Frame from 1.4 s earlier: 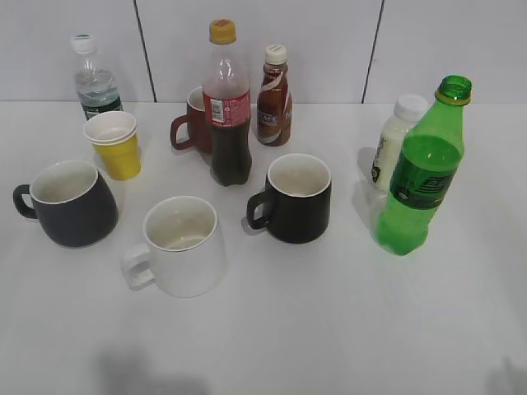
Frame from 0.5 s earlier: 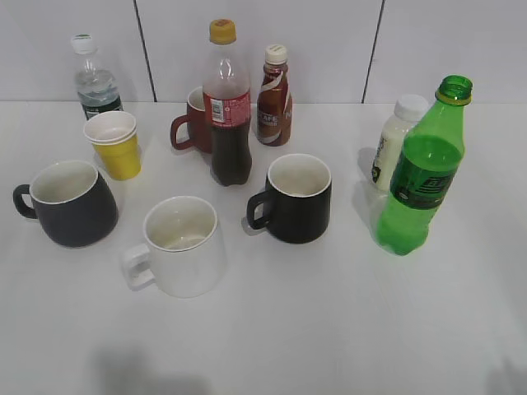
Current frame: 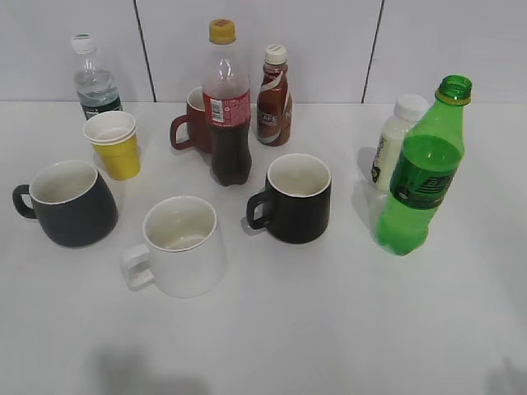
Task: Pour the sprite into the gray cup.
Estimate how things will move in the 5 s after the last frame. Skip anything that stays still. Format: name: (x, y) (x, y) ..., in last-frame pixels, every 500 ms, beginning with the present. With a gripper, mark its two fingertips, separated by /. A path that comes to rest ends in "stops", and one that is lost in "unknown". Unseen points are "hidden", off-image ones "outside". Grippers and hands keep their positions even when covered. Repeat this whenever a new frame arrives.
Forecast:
dark gray mug: (71, 204) (71, 204) (71, 204) (71, 204) (71, 204) (71, 204) (68, 207) (53, 204) (35, 167) (45, 164) (54, 161)
robot's left gripper: outside outside outside outside (1, 203)/(25, 208) (14, 197)/(33, 201) (22, 200)/(26, 201) (10, 192)/(14, 192) outside (9, 147)/(14, 148) (8, 141)/(12, 142)
robot's right gripper: outside outside outside outside outside outside outside outside (515, 181)/outside (445, 228)/(488, 216) (409, 216)/(450, 203)

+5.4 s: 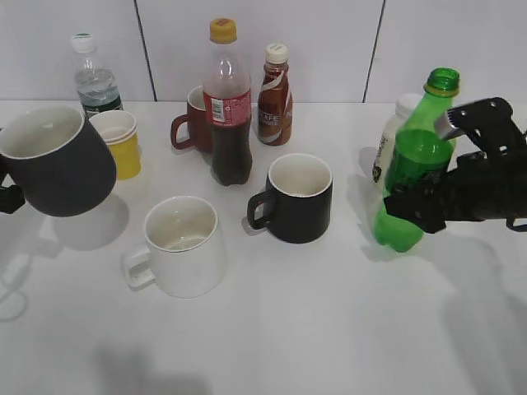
dark gray mug: (55, 161) (58, 164) (108, 163) (196, 171) (242, 189) (251, 186) (253, 183) (254, 182) (254, 182) (251, 179) (165, 141)
green Sprite bottle: (416, 165) (416, 162) (420, 130) (390, 93) (374, 82) (370, 73) (373, 58) (371, 49) (371, 47) (366, 67) (413, 97)
robot's left gripper: (9, 140)/(14, 141) (10, 141)/(14, 142) (49, 124)/(53, 126) (166, 129)/(169, 132) (203, 144)/(207, 147) (208, 141)/(212, 144) (211, 137)/(215, 140) (211, 137)/(215, 140) (211, 136)/(215, 140) (211, 137)/(215, 140) (133, 82)/(138, 84)
robot's right gripper: (392, 213)/(429, 198) (391, 189)/(416, 178) (412, 162)/(441, 146) (368, 122)/(396, 87) (364, 98)/(379, 52) (358, 86)/(365, 40) (372, 73)/(378, 26) (370, 64)/(374, 17) (370, 63)/(374, 15) (360, 88)/(366, 42) (357, 101)/(391, 75)

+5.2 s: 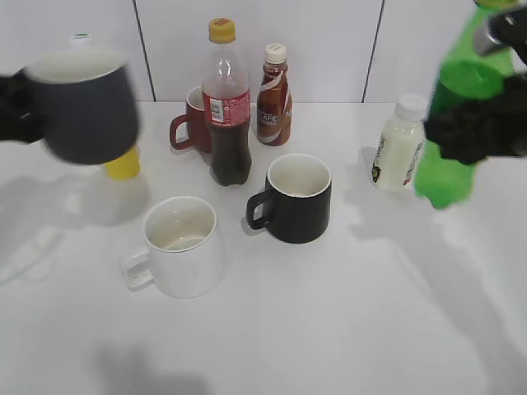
dark gray mug: (82, 106) (73, 158) (77, 192) (81, 195) (87, 197) stops
green Sprite bottle: (463, 107) (464, 127) (464, 131) (462, 131) (455, 136) (447, 144) (428, 142) (427, 125) (449, 107) (471, 121) (464, 135)
robot's left gripper: (31, 87)/(36, 88) (16, 146)/(21, 147) (27, 186)/(31, 187) (27, 200)/(33, 201) (27, 209)/(43, 211) (14, 198)/(32, 201) outside/(17, 161) outside/(11, 142) stops
robot's right gripper: (431, 130)/(467, 118) (436, 158)/(470, 146) (436, 157)/(470, 146) (435, 157)/(469, 147) (430, 157)/(463, 147) (425, 171)/(458, 162) (400, 182)/(429, 170) (408, 146)/(440, 138) (416, 132)/(451, 126) (447, 162)/(484, 154) (424, 161)/(459, 156)

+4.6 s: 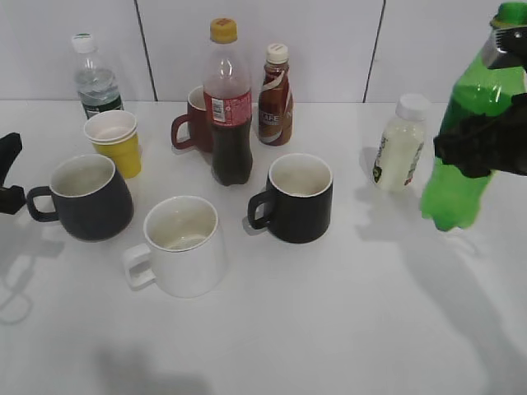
green Sprite bottle: (475, 123) (461, 137) (447, 152) (439, 159) (436, 161) (433, 164) stops
robot's left gripper: outside/(12, 141) outside/(12, 141) outside/(12, 141) outside/(12, 141) outside/(12, 140) outside/(12, 140) outside outside outside stops
robot's right gripper: (441, 145)/(478, 139) (418, 160)/(453, 155) (411, 173)/(444, 166) (411, 175)/(444, 169) (405, 184)/(438, 175) (397, 173)/(441, 161) (420, 111)/(471, 97) outside outside stops

